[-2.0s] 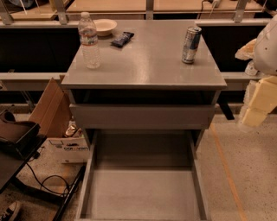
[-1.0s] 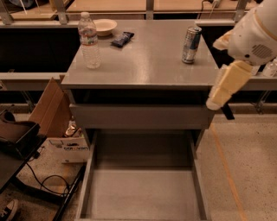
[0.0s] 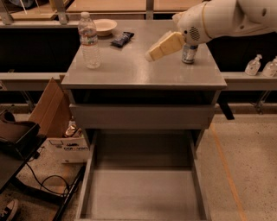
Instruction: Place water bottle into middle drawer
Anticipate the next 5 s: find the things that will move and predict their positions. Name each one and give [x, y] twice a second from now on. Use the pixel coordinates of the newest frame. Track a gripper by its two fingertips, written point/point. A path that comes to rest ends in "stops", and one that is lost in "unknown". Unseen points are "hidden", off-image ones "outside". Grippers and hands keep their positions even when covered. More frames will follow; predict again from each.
clear plastic water bottle: [89, 41] [89, 41] [89, 41] [89, 41] [89, 41] [89, 41] [89, 41] [88, 41] [87, 41] [85, 41] [83, 41]
robot gripper with yellow fingers: [148, 58]/[174, 18] [138, 56]/[165, 18] [129, 57]/[158, 21] [115, 57]/[146, 24] [102, 51]/[134, 22] [91, 46]/[124, 21] [79, 47]/[112, 22] [70, 44]/[98, 22] [67, 41]/[92, 24] [68, 39]/[88, 26] [69, 37]/[85, 28]

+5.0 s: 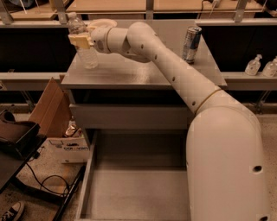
clear plastic water bottle: [83, 41] [91, 46] [100, 51] [105, 52] [105, 52] [102, 35] [89, 5] [106, 9] [117, 25] [116, 54] [115, 83]
robot gripper with yellow fingers: [69, 37]/[85, 28] [78, 42]/[94, 33] [87, 46]/[104, 38] [93, 49]/[110, 40] [93, 48]/[110, 39] [90, 32]/[106, 25] [78, 0]/[93, 0] [94, 6]/[110, 3] [103, 24]/[119, 12] [103, 55]/[118, 41] [103, 85]/[118, 70]

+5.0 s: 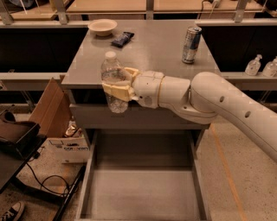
clear plastic water bottle: [115, 83] [114, 92] [113, 121] [115, 141] [117, 152] [115, 158] [115, 165] [114, 167] [112, 169] [112, 170] [114, 171]
robot gripper with yellow fingers: [103, 85]/[118, 70] [103, 95]/[117, 79] [102, 123]/[114, 107] [106, 144]/[116, 128] [109, 154]/[117, 139] [107, 159]/[116, 146] [106, 164]/[116, 154] [106, 166]/[116, 156] [104, 168]/[114, 157] [103, 173]/[115, 155] [103, 184]/[121, 150]

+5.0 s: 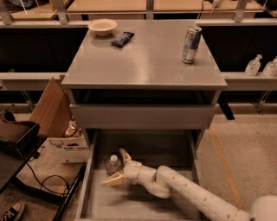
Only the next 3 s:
robot gripper with yellow fingers: [103, 184]/[121, 150] [105, 182]/[121, 148] [112, 183]/[125, 146] [126, 180]/[134, 140] [136, 175]/[141, 130] [141, 174]/[144, 127] [154, 170]/[150, 119]

